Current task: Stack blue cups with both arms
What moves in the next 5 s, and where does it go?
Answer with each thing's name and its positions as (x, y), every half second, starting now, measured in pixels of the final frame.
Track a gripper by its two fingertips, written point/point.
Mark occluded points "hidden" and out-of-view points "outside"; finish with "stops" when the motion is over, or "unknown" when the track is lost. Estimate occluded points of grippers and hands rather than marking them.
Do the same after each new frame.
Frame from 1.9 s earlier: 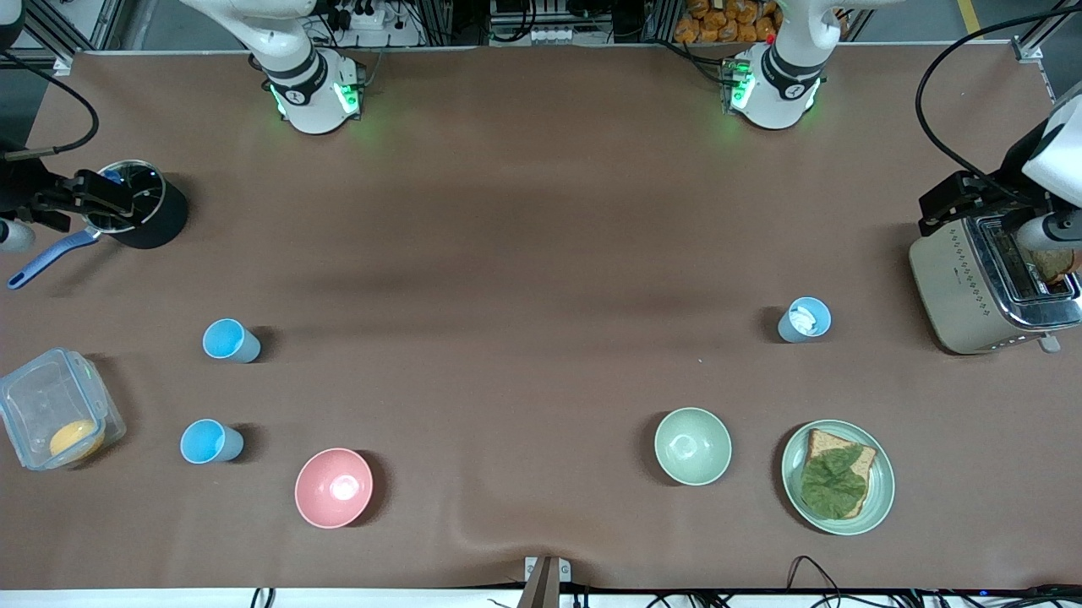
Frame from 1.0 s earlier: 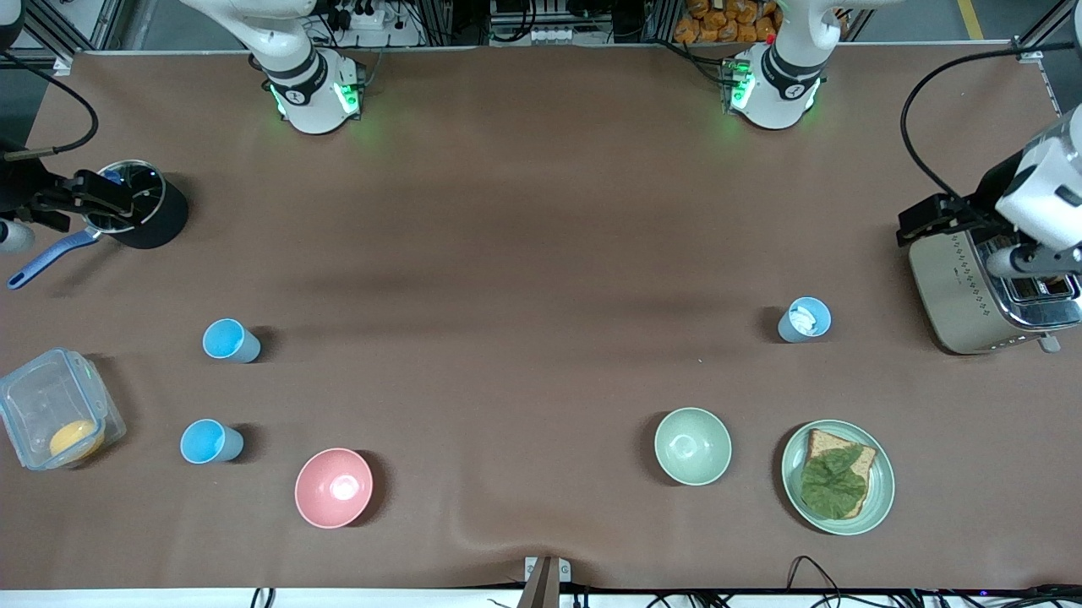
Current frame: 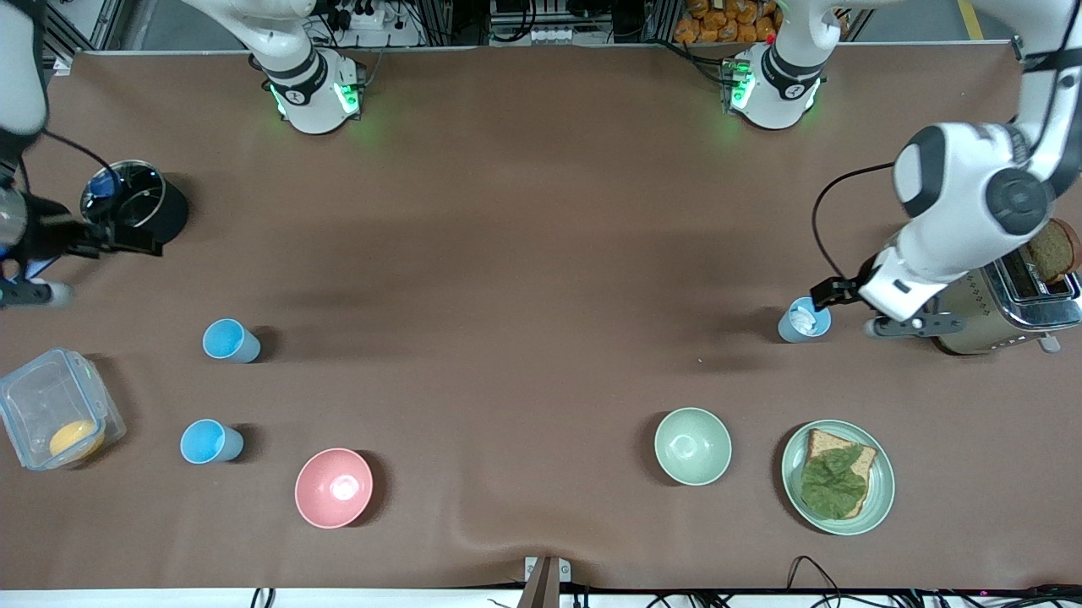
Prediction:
blue plastic cup: (232, 341) (232, 341) (232, 341) (232, 341) (232, 340) (228, 336) (230, 328) (236, 322) (240, 319) (252, 314) (293, 307)
pale blue cup with white contents: (805, 319) (805, 319) (805, 319) (805, 319) (805, 319) (805, 319) (802, 322) (760, 327) (662, 313) (569, 295) (538, 285)
robot's left gripper: (819, 307)/(870, 304) (794, 318)/(840, 315) (791, 320)/(834, 317) (792, 321)/(836, 317) (793, 321)/(835, 317) (792, 321)/(832, 318) (794, 323)/(828, 321) (756, 328)/(786, 325) (650, 314)/(678, 305) (559, 293)/(586, 280) (530, 287)/(557, 274)
robot's right gripper: (100, 252)/(158, 249) (160, 320)/(207, 320) (174, 341)/(216, 339) (187, 342)/(227, 339) (209, 337)/(222, 336) (212, 337)/(214, 337) (211, 330)/(213, 329) (218, 324)/(220, 324) (223, 321)/(225, 321) (234, 315)/(236, 315) (276, 306)/(278, 306)

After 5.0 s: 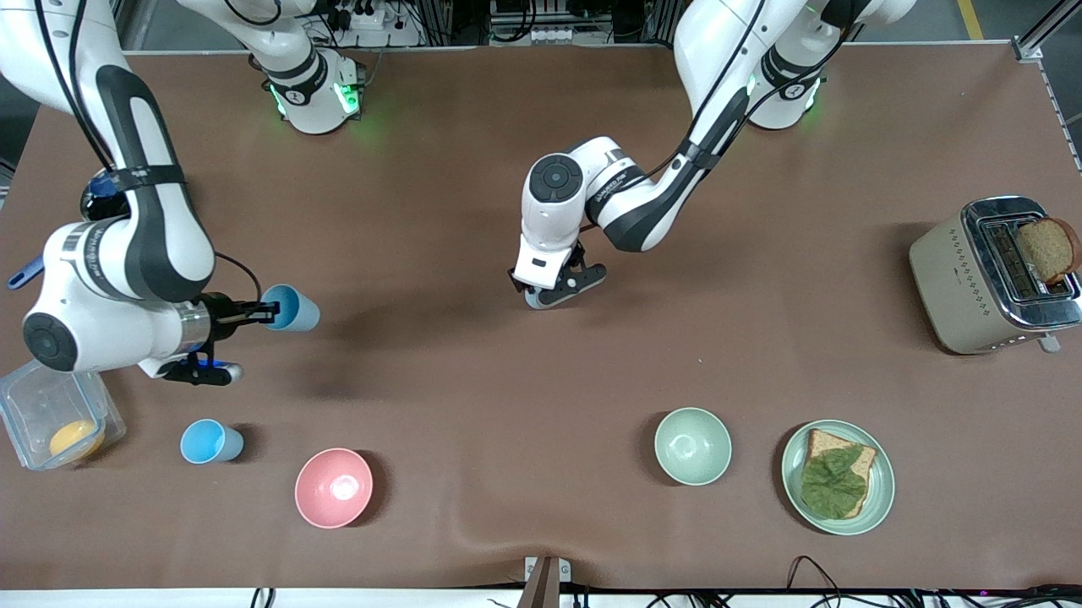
blue plastic cup: (291, 307) (331, 302) (382, 298) (447, 298) (499, 290) (527, 277) stops
robot's left gripper: (530, 287)/(557, 274) (521, 288)/(561, 268) (576, 299)/(620, 270) (756, 303)/(814, 277) (864, 276)/(932, 263) (884, 264)/(953, 253) (877, 261)/(946, 251) (877, 260)/(944, 249) (886, 262)/(952, 250) (883, 258)/(951, 250) (882, 254)/(950, 247)
robot's right gripper: (275, 306)/(277, 306) (314, 298)/(316, 298) (365, 291)/(366, 292) (432, 289)/(434, 290) (496, 280)/(498, 281) (519, 263)/(521, 265) (520, 265)/(522, 266) (520, 262)/(526, 266) (451, 269)/(486, 295) (334, 282)/(383, 296) (190, 291)/(240, 293)

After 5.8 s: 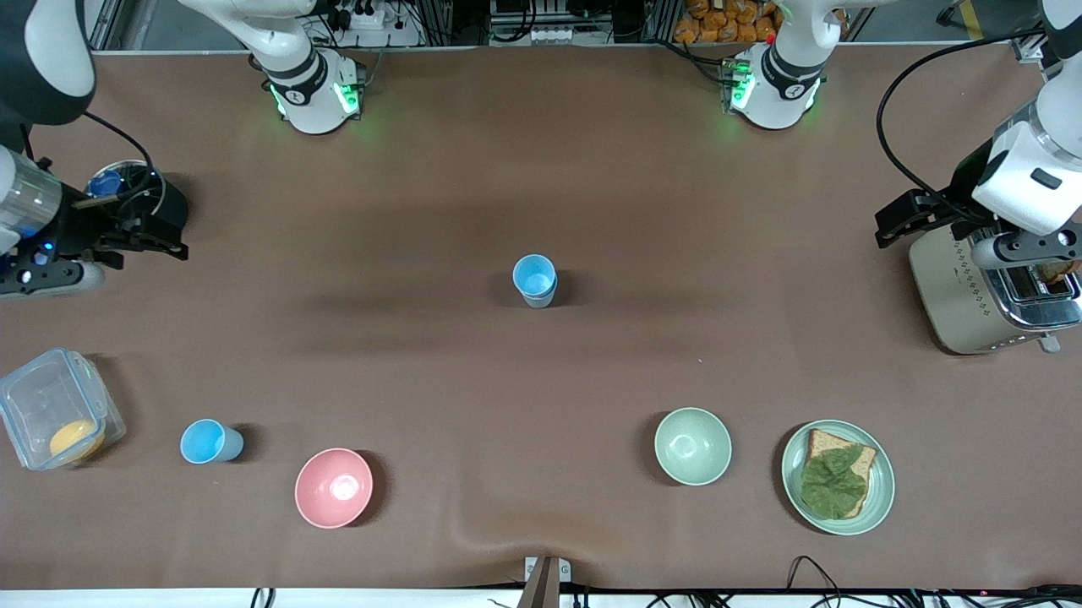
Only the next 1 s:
robot's right gripper: (123, 263)/(183, 254) (78, 255)/(142, 245) (76, 253)/(140, 243)

